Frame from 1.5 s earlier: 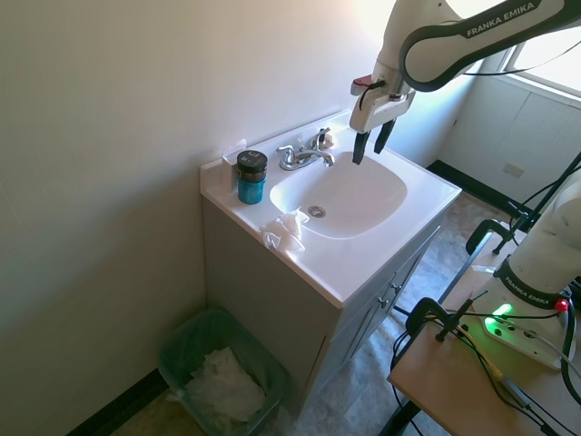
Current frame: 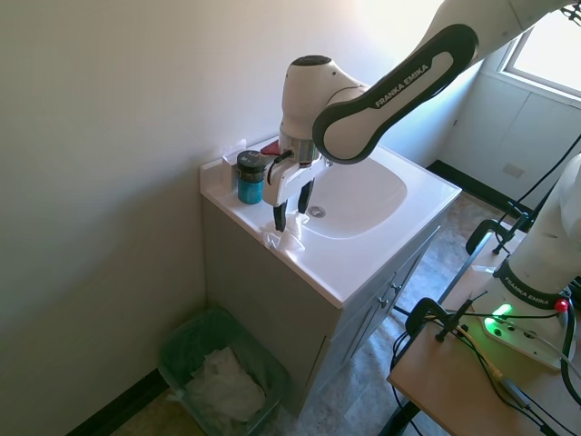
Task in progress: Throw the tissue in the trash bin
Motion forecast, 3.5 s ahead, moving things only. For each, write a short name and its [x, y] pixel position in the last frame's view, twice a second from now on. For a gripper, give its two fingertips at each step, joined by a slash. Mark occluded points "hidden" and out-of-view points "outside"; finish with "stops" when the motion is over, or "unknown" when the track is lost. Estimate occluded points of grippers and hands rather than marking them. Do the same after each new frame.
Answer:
crumpled white tissue: [285, 232] [286, 233] [287, 233] [285, 231] [257, 254] [226, 280] [213, 291] [215, 357]
gripper: [301, 212]/[282, 229] [300, 218]/[280, 235] [301, 219]/[284, 233] [295, 218]/[288, 224] [270, 203]/[270, 203] [232, 258]/[232, 258] [222, 273]/[222, 273] [222, 269]/[215, 277]

